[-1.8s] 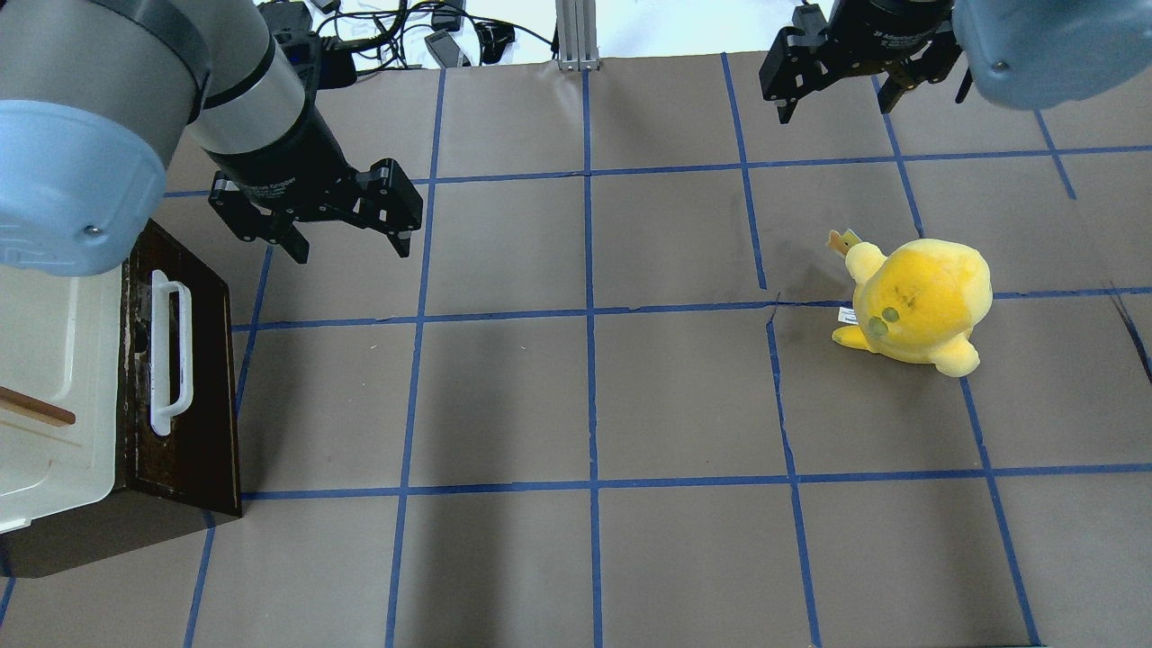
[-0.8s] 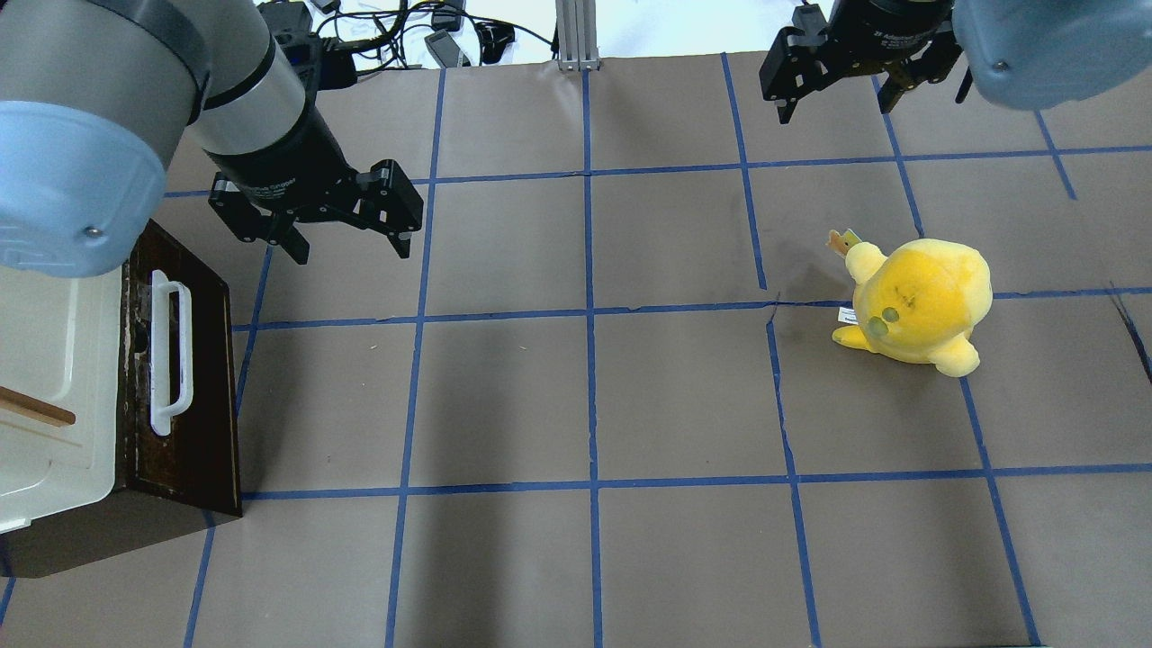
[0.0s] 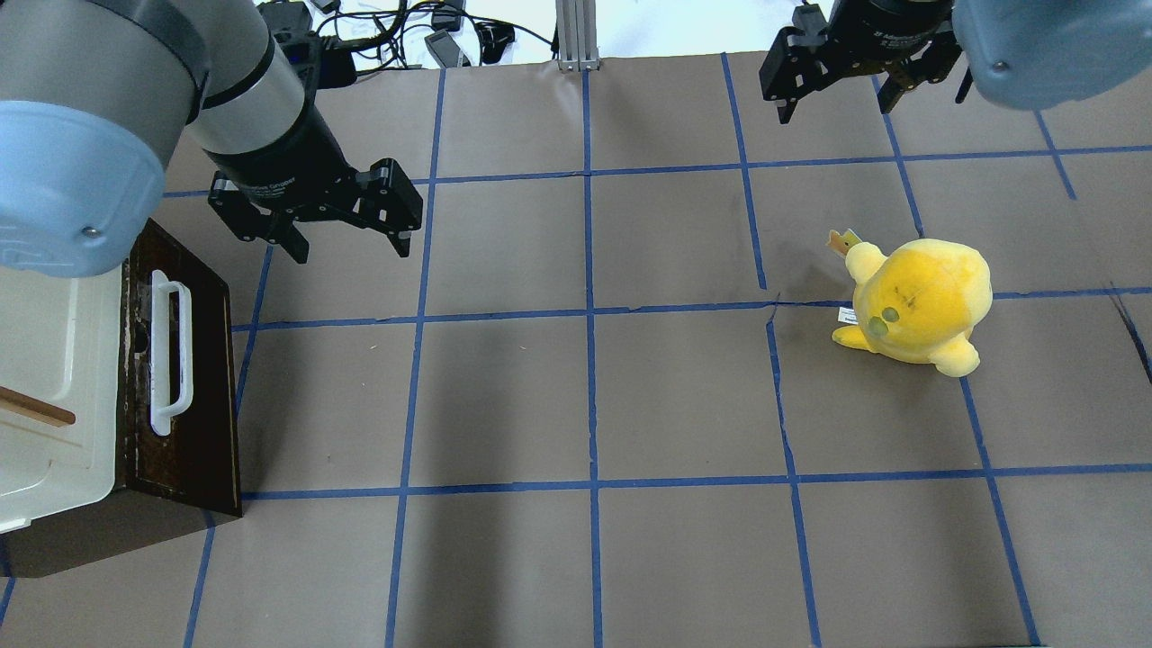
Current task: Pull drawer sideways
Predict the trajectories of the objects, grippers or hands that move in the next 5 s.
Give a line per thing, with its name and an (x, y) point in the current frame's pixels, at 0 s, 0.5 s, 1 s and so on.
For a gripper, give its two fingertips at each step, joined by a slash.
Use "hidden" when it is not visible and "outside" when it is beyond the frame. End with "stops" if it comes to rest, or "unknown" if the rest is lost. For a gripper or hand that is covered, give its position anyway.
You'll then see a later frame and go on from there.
robot's left gripper: (309, 256)/(402, 249) (308, 256)/(401, 248) (307, 256)/(401, 248) (307, 254)/(401, 247) (307, 253)/(401, 246) (307, 253)/(401, 246) (307, 254)/(401, 246) (306, 257)/(400, 250) (281, 302)/(374, 297) (252, 364)/(340, 359) (227, 357)/(310, 365)

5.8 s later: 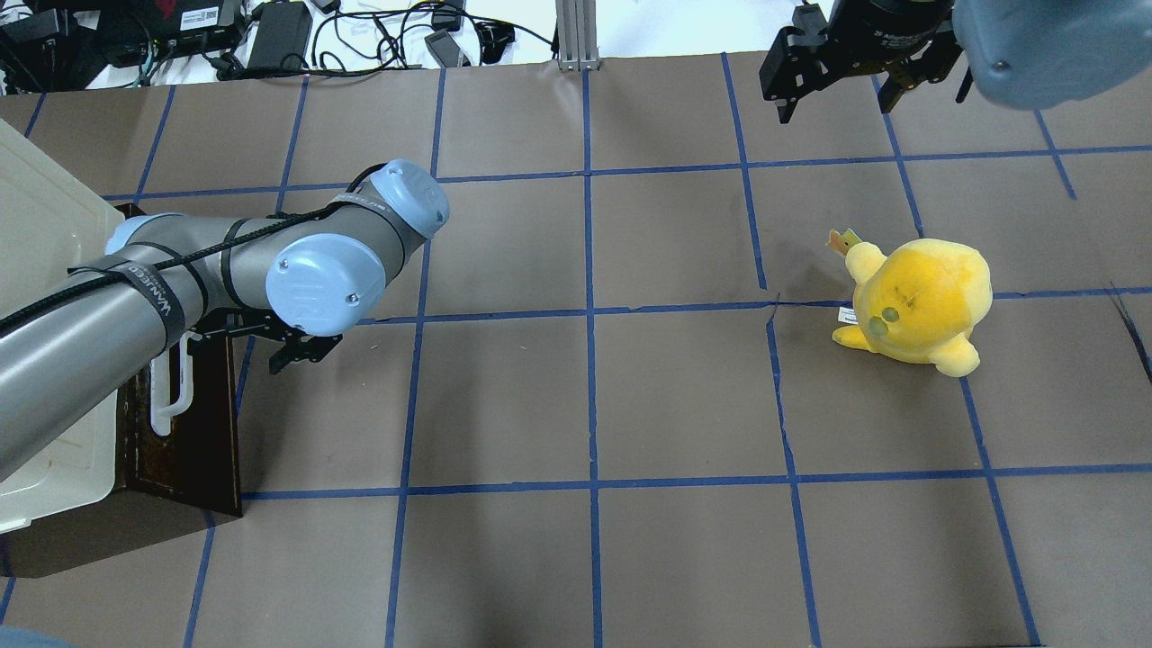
dark wooden drawer with white handle: (76, 360) (76, 360) (76, 360) (86, 360) (105, 358) (119, 356) (122, 356) (128, 356) (139, 355) (152, 355) (162, 354)
robot's left gripper: (189, 352)/(264, 369) (153, 375)/(222, 392) (158, 382)/(197, 392) (176, 384)/(196, 389) (193, 376)/(207, 380) (205, 369)/(219, 372) (208, 368)/(221, 372) (211, 367)/(225, 371) (225, 363)/(238, 368) (236, 362)/(249, 367) (247, 362)/(260, 366)

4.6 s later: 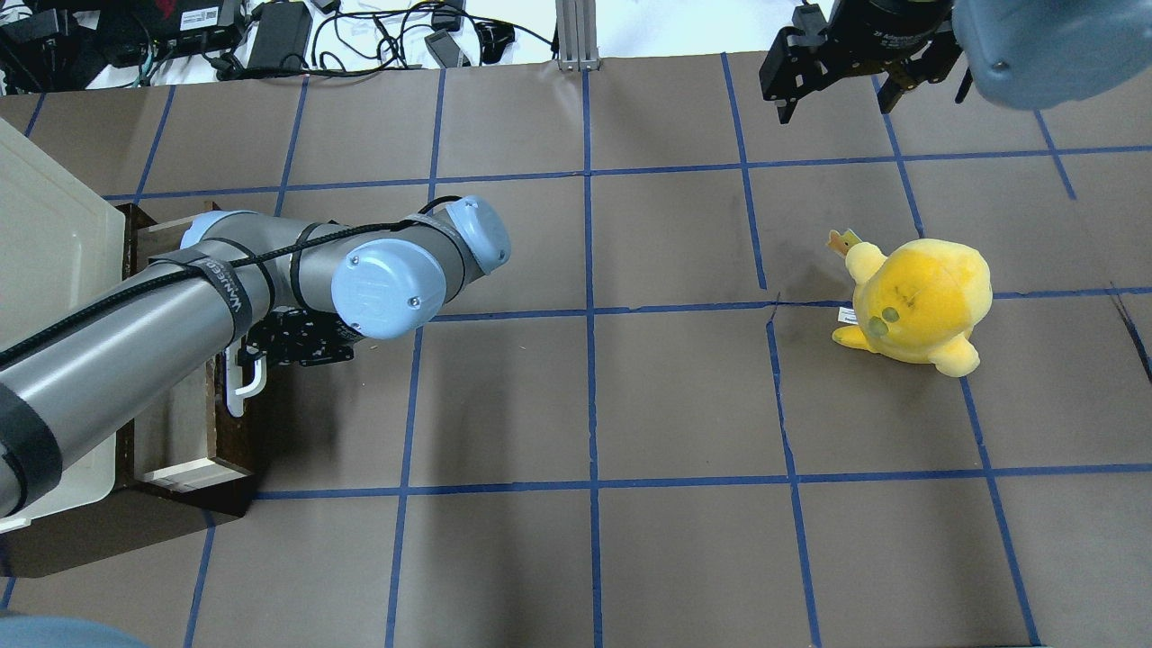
dark wooden drawer with white handle: (153, 355) (163, 354) (169, 353) (172, 353) (178, 353) stops
robot's left gripper: (237, 362)/(250, 367) (248, 361)/(261, 366) (256, 361)/(269, 366) (258, 361)/(271, 366) (263, 361)/(276, 366) (274, 360)/(286, 365) (268, 360)/(280, 365) (267, 360)/(281, 365) (250, 346)/(311, 371) stops

